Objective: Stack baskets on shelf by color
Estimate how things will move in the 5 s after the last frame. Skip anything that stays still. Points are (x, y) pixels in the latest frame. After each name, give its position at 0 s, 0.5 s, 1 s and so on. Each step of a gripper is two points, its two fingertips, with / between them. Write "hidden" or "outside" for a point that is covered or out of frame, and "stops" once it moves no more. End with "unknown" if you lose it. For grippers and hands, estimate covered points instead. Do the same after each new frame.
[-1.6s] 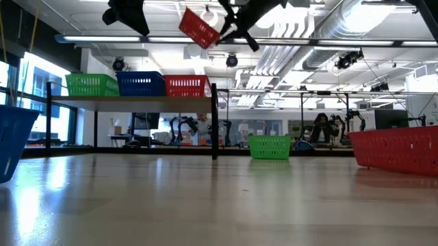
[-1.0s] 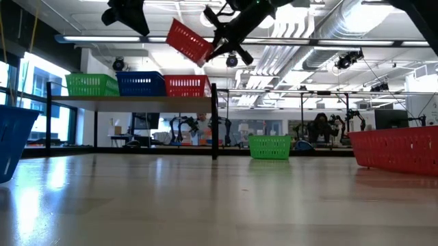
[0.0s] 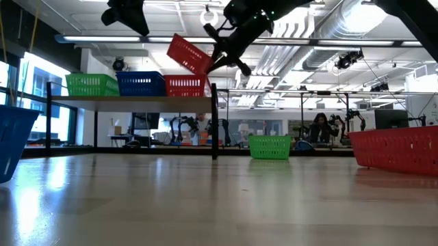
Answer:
red plastic basket: (190, 55) (192, 61) (194, 67) (190, 80) (193, 83) stops
robot's left gripper: (146, 35)/(148, 34) (146, 36)/(147, 35) (146, 36)/(147, 35) (146, 36)/(147, 35) (146, 36)/(147, 35) (146, 36)/(147, 34) (143, 37)/(146, 34) (138, 38)/(142, 32) (121, 33)/(125, 25) (89, 20)/(94, 10) (27, 38)/(35, 29)
robot's right gripper: (206, 72)/(206, 72) (210, 79)/(210, 79) (210, 79)/(211, 80) (206, 74)/(210, 79) (209, 71)/(214, 76) (228, 65)/(233, 69) (241, 66)/(247, 69) (271, 60)/(277, 61) (286, 46)/(292, 48) (297, 32)/(301, 35) (297, 32)/(301, 34)

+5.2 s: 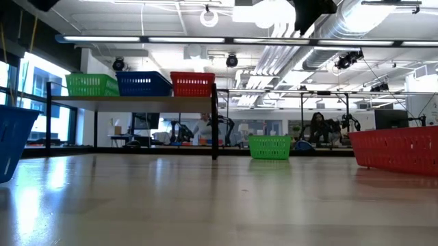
blue plastic basket: (10, 143) (10, 143) (10, 143) (10, 143) (23, 145) (85, 59) (132, 25) (148, 23) (154, 25) (153, 37) (150, 51)
robot's left gripper: outside outside outside outside outside (67, 42)/(67, 42) (122, 29)/(122, 29) (137, 19)/(137, 19) (139, 18)/(139, 18) (142, 30)/(142, 30) (137, 44)/(137, 44)

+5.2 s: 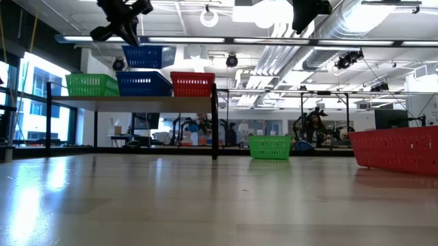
blue plastic basket: (149, 57) (147, 63) (146, 69) (146, 72) (145, 77) stops
robot's left gripper: (138, 48)/(138, 48) (132, 55)/(132, 55) (135, 61)/(135, 61) (137, 67)/(137, 67) (135, 68)/(139, 66) (136, 67)/(140, 64) (139, 53)/(142, 50) (142, 51)/(145, 48) (141, 50)/(143, 46) (147, 41)/(149, 37) (151, 36)/(153, 32)
robot's right gripper: (294, 31)/(298, 34) (292, 30)/(295, 33) (292, 30)/(295, 33) (292, 30)/(295, 33) (292, 30)/(295, 33) (292, 30)/(296, 33) (293, 26)/(299, 30) (312, 44)/(319, 46) (336, 53)/(343, 54) (361, 56)/(369, 56) (356, 76)/(365, 79)

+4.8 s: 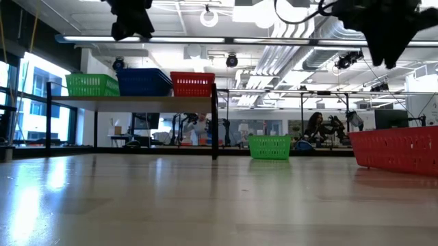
green plastic basket: (270, 148) (270, 148) (270, 148) (270, 148) (270, 148) (270, 147) (273, 139) (272, 109) (266, 79) (258, 52) (242, 38)
robot's left gripper: (151, 37)/(152, 33) (153, 35)/(155, 31) (157, 34)/(158, 30) (157, 35)/(159, 30) (157, 35)/(159, 30) (157, 35)/(159, 30) (157, 35)/(159, 30) (152, 42)/(156, 36) (151, 42)/(158, 33) (152, 39)/(161, 31) (154, 34)/(163, 27)
robot's right gripper: (377, 67)/(387, 68) (324, 82)/(332, 86) (290, 90)/(300, 95) (286, 121)/(296, 125) (285, 138)/(295, 142) (288, 148)/(291, 149) (288, 143)/(288, 143) (284, 113)/(284, 113) (283, 85)/(283, 85) (275, 57)/(275, 57) (258, 45)/(258, 45)

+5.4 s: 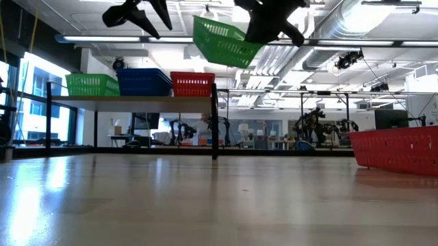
green plastic basket: (227, 43) (218, 67) (214, 64) (213, 63) (207, 62) (201, 62) (186, 56) (163, 35) (149, 15) (128, 10) (123, 14)
robot's left gripper: (160, 38)/(170, 30) (165, 40)/(176, 32) (176, 47)/(187, 39) (180, 60)/(192, 54) (187, 57)/(187, 57) (186, 58)/(186, 58) (172, 54)/(173, 54) (148, 36)/(148, 36) (136, 12)/(136, 12) (114, 3)/(114, 3) (111, 10)/(111, 10)
robot's right gripper: (243, 51)/(243, 51) (236, 71)/(236, 71) (231, 69)/(231, 69) (230, 68)/(230, 68) (230, 68)/(230, 68) (223, 70)/(227, 72) (222, 42)/(233, 52) (231, 24)/(241, 34) (236, 37)/(246, 45) (244, 51)/(255, 56) (248, 58)/(258, 61)

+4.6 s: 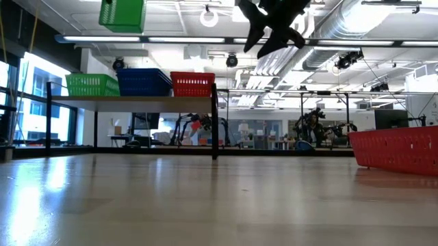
green plastic basket: (123, 10) (123, 15) (123, 20) (118, 32) (109, 38) (106, 44) (98, 47) (97, 56) (98, 64) (96, 71) (94, 73)
robot's left gripper: (110, 3)/(111, 3) (110, 11)/(110, 11) (108, 17)/(108, 17) (104, 29)/(104, 29) (96, 32)/(96, 32) (89, 41)/(89, 41) (84, 40)/(84, 40) (85, 47)/(85, 47) (88, 55)/(88, 55) stops
robot's right gripper: (245, 52)/(256, 57) (247, 59)/(257, 63) (250, 66)/(257, 68) (255, 70)/(262, 72) (255, 71)/(262, 72) (256, 71)/(263, 73) (255, 75)/(262, 76) stops

